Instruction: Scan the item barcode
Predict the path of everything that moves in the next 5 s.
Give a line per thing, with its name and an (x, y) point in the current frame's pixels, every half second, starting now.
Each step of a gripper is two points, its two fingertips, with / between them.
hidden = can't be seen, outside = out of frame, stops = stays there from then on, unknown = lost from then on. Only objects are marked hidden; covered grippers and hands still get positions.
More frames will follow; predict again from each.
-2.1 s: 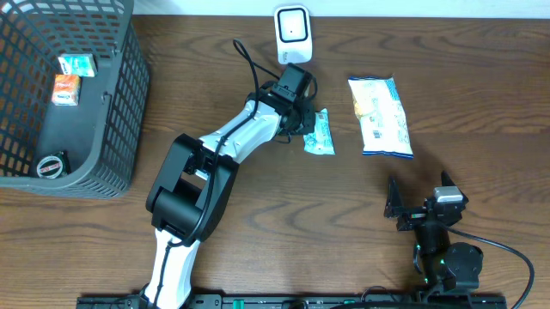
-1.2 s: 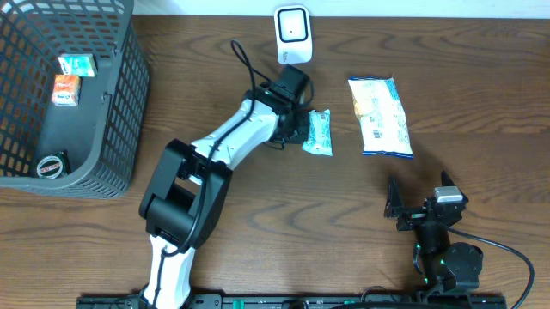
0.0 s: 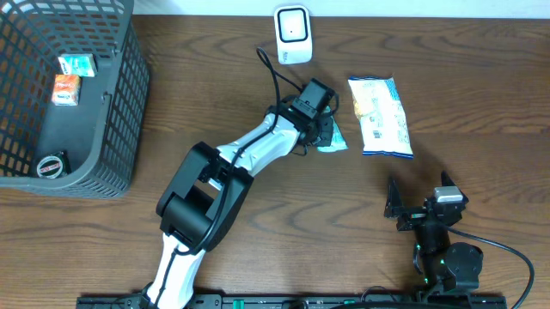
left gripper: (321, 123)/(327, 130) (319, 121)/(325, 129) (317, 120)/(323, 128) (318, 121)/(324, 130) (320, 117)/(327, 128) (319, 111)/(328, 129) (306, 85)/(315, 101) (263, 49)/(258, 71) (223, 34)/(218, 59) (168, 26)/(171, 52) (98, 19)/(110, 45)

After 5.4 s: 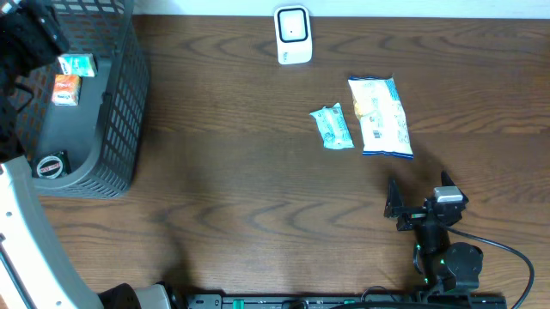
left gripper: (46, 15)/(64, 40) (24, 15)/(47, 45) (19, 52)/(38, 77) (29, 43)/(45, 70) (36, 39)/(49, 67) (39, 39)/(51, 67) (42, 39)/(54, 67) (58, 48)/(66, 75) (76, 57)/(79, 82) (79, 65)/(83, 91) (76, 72)/(81, 96)

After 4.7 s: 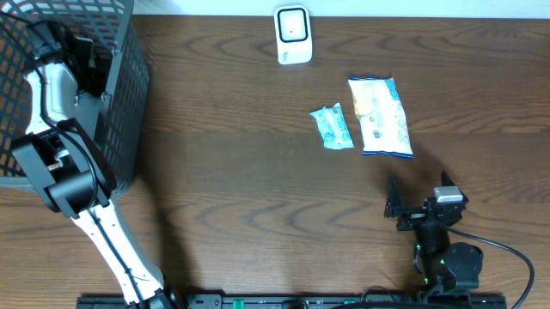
orange tissue pack: (66, 90) hidden hidden (65, 91) (65, 91) (65, 91) (65, 91) (65, 91) (65, 90) hidden (11, 12)
left gripper: (77, 69)/(82, 94) (76, 74)/(81, 97) (76, 80)/(79, 91) (69, 60)/(72, 69) (68, 36)/(76, 59) (71, 56)/(75, 82) (69, 69)/(71, 96) (67, 73)/(68, 104) (66, 76)/(67, 103) (47, 57)/(54, 82) (14, 16)/(28, 35)

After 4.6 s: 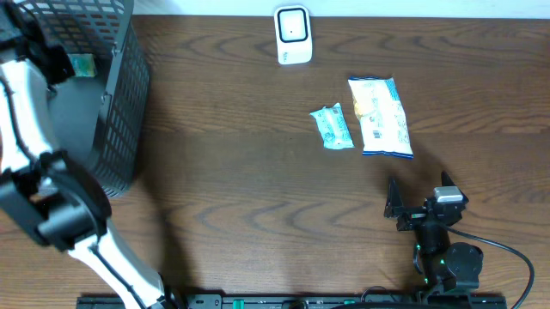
orange tissue pack: hidden (11, 12) (108, 16) (232, 27) (279, 65) (293, 106) (297, 114) (300, 119) stops
left gripper: (44, 53)/(52, 78) (9, 11)/(24, 28) (105, 11)/(115, 30) (231, 19)/(232, 41) (279, 57)/(281, 76) (290, 96)/(299, 114) (290, 79)/(296, 102) (290, 58)/(291, 87) (261, 39)/(262, 66) (221, 20)/(225, 43) (181, 1)/(187, 20)

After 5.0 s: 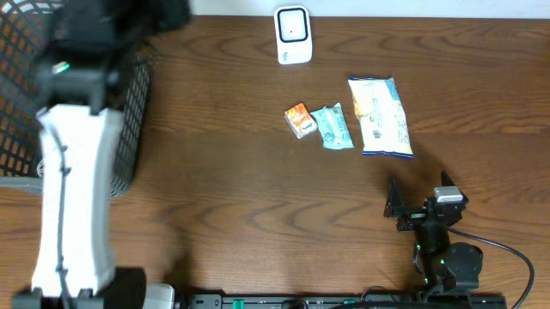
left gripper: (179, 0)/(185, 19) (86, 10)/(101, 27) (19, 22)/(42, 37) (54, 44)/(77, 55) (66, 53)/(90, 64) (70, 58)/(94, 69) (75, 62)/(97, 73) (67, 51)/(87, 61) (50, 29)/(73, 39) (66, 44)/(88, 54) (74, 61)/(98, 70)

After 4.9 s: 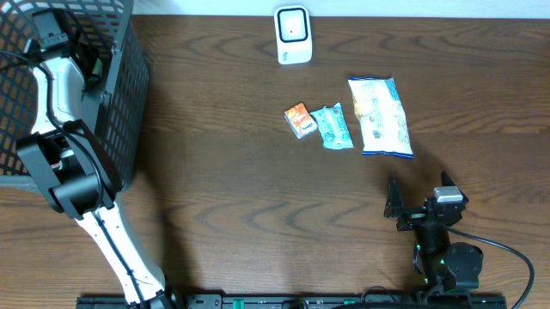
teal tissue pack: (84, 70) hidden hidden hidden hidden (216, 37) (249, 64) (267, 98) (269, 110) stops
left gripper: (73, 60)/(98, 70) (76, 63)/(99, 71) (68, 58)/(90, 66) (46, 45)/(68, 55) (65, 25)/(85, 40) (168, 24)/(176, 47) (245, 52)/(245, 75) (265, 86)/(263, 106) (269, 81)/(267, 104) (230, 18)/(233, 43) (58, 0)/(75, 8)

